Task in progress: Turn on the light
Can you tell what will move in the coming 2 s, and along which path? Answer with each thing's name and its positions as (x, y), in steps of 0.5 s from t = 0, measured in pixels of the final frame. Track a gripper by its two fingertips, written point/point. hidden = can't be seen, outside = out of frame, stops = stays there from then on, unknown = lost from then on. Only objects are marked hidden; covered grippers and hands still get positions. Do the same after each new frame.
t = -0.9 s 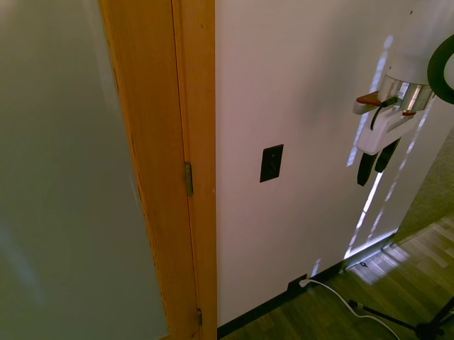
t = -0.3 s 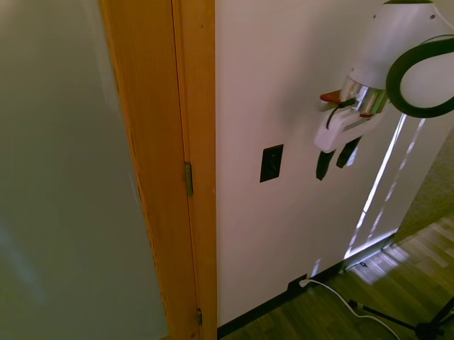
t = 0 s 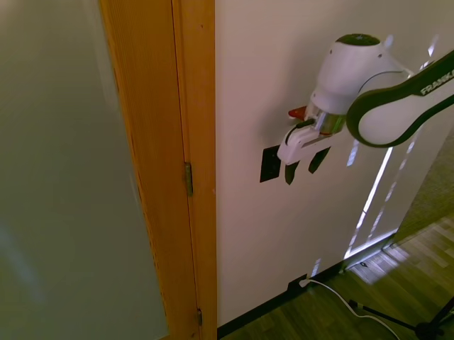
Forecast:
robot gripper: (289, 184)/(311, 173) (270, 176)/(293, 169) (265, 175)/(277, 171) (268, 170)/(277, 166) (271, 164)/(276, 162)

